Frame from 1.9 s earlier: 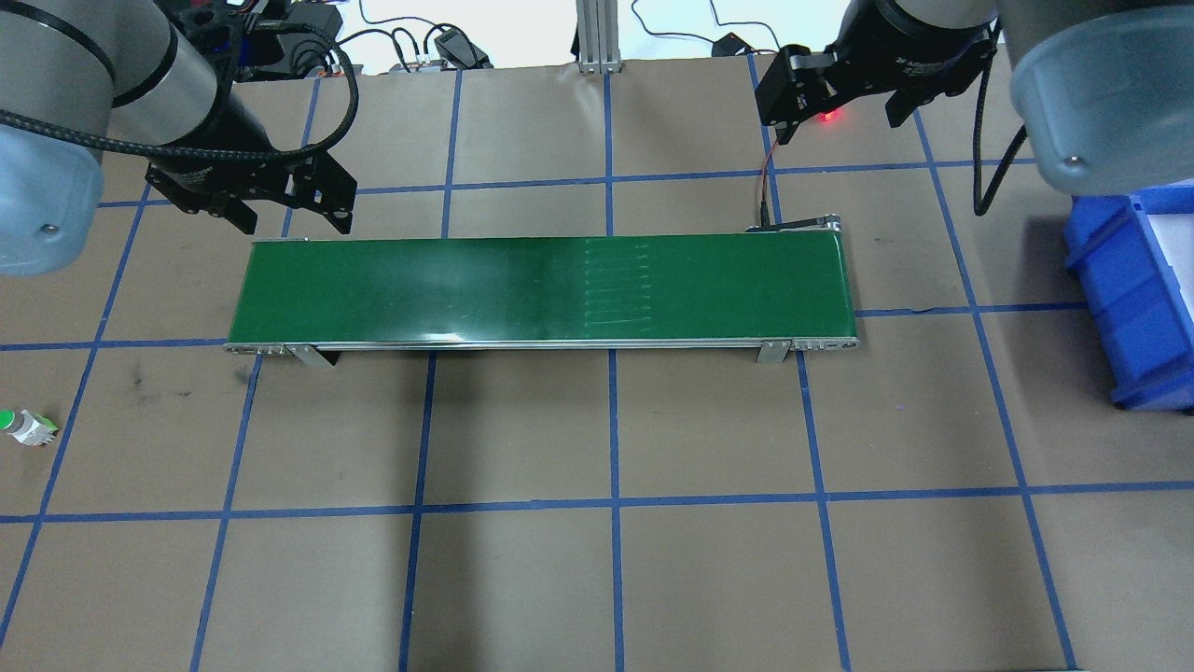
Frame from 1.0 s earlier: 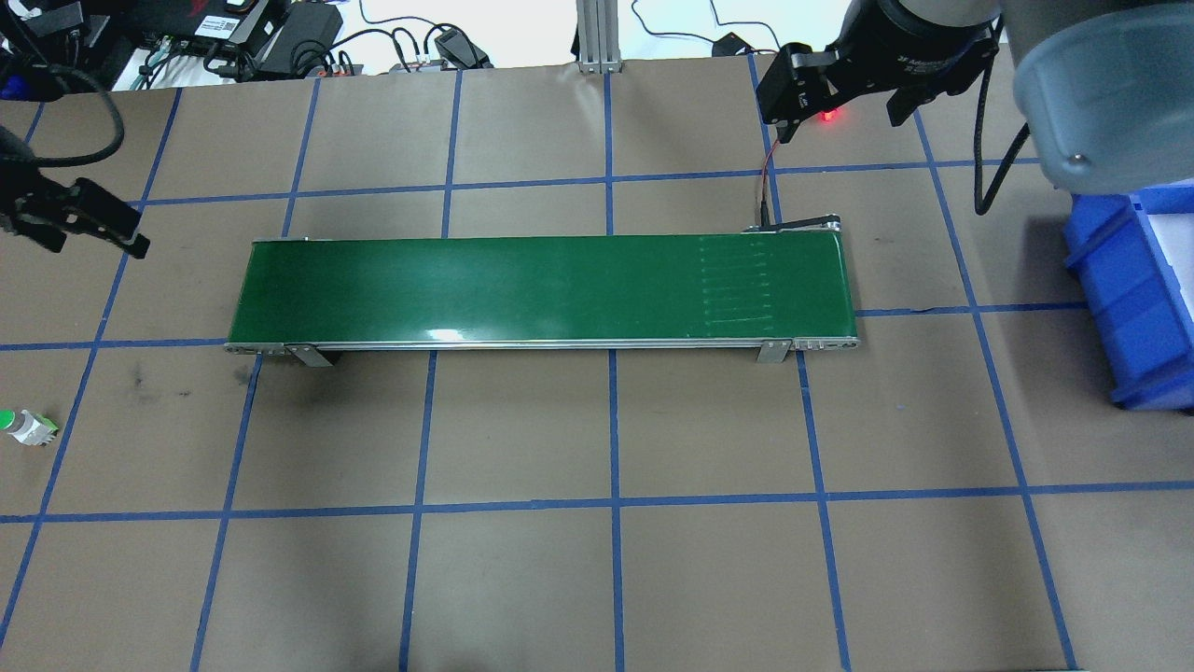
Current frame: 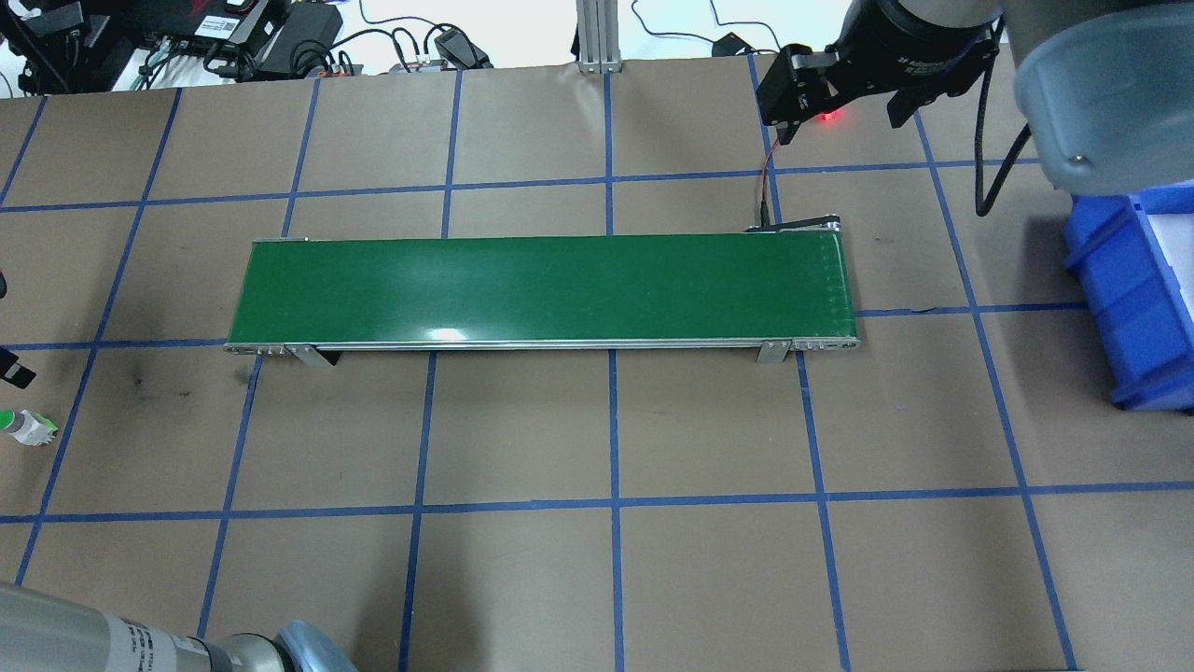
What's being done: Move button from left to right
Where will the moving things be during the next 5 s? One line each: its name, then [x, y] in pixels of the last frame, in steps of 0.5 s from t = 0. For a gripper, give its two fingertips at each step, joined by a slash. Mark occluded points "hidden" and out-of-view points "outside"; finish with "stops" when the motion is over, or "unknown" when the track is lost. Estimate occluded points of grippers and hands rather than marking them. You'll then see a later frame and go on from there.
green-capped push button: [26, 427] [26, 427] [26, 427] [25, 428] [16, 431] hidden [26, 330] [114, 302] [216, 284] [253, 284] [279, 284]
left gripper: [0, 385]/[26, 385] [0, 430]/[32, 415] [2, 443]/[47, 428] [32, 446]/[55, 441] [20, 448]/[41, 441] outside [32, 345]/[52, 338] [115, 313]/[141, 309] [209, 291]/[241, 291] [243, 290]/[276, 288] [245, 286]/[290, 283]

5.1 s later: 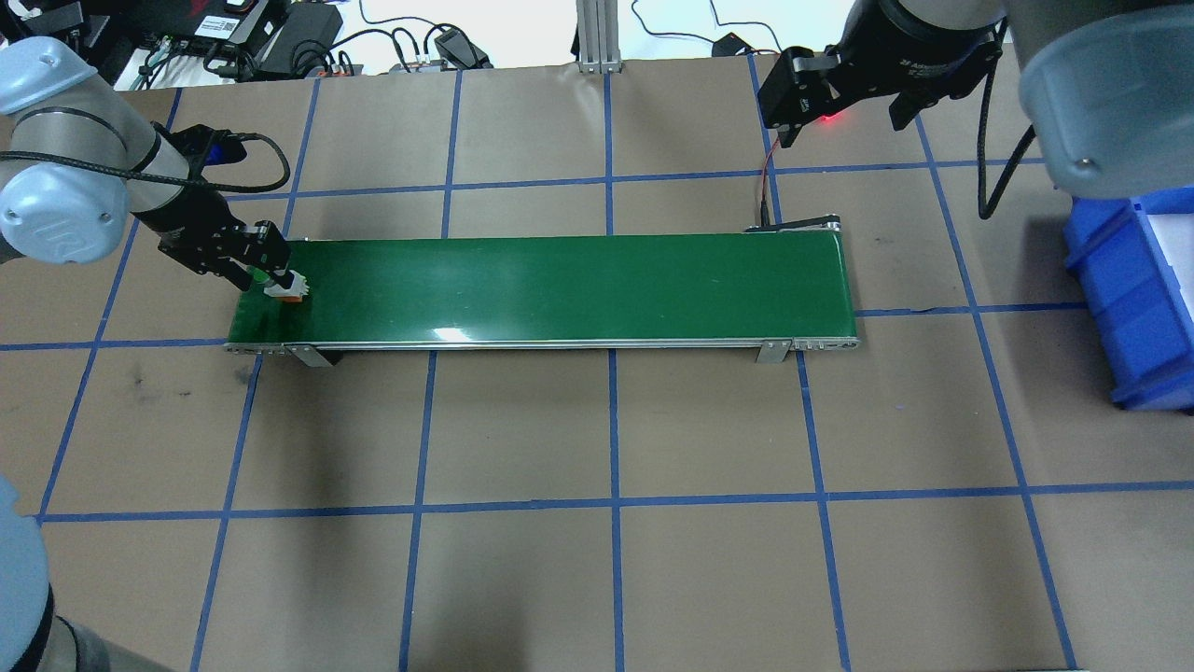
green-capped push button: [284, 284] [345, 282] [410, 280] [467, 280] [531, 280] [592, 278] [634, 278] [712, 277] [757, 276] [801, 268] [897, 195]
left gripper: [244, 286]/[291, 282] [211, 268]/[289, 263] [147, 246]/[237, 244] stops
right gripper: [784, 146]/[897, 127] [783, 148]/[897, 129] [780, 152]/[891, 134] [752, 172]/[848, 162] [755, 193]/[832, 191] [737, 238]/[808, 243] [727, 249]/[797, 258] [716, 256]/[783, 272] [718, 261]/[784, 278] [782, 267]/[824, 263] [876, 200]/[919, 193]

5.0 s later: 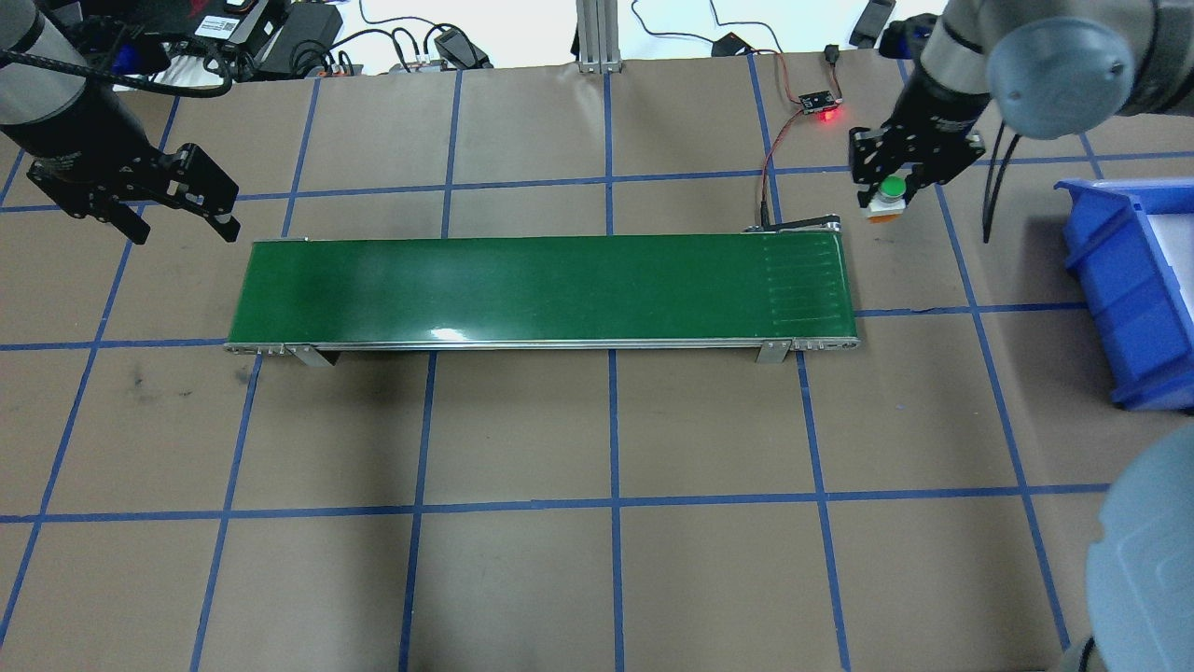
green-capped push button: [886, 196] [1064, 177] [1192, 218] hidden [1192, 268] stops
left gripper: [140, 243]/[231, 239] [144, 243]/[233, 241] [140, 243]/[231, 241] [138, 243]/[229, 241] [138, 243]/[229, 241] [136, 243]/[228, 241] [136, 247]/[228, 243] [137, 249]/[230, 243] [141, 249]/[234, 243] [154, 244]/[248, 237] [168, 243]/[263, 237]
right gripper: [866, 202]/[909, 194] [1038, 182]/[1087, 173] [1183, 212]/[1192, 207] [1188, 236]/[1192, 232] [1178, 259]/[1192, 257] [1174, 268]/[1192, 266] [1177, 270]/[1192, 268] [1177, 263]/[1192, 261] outside [934, 162]/[1040, 156] [804, 170]/[914, 168]

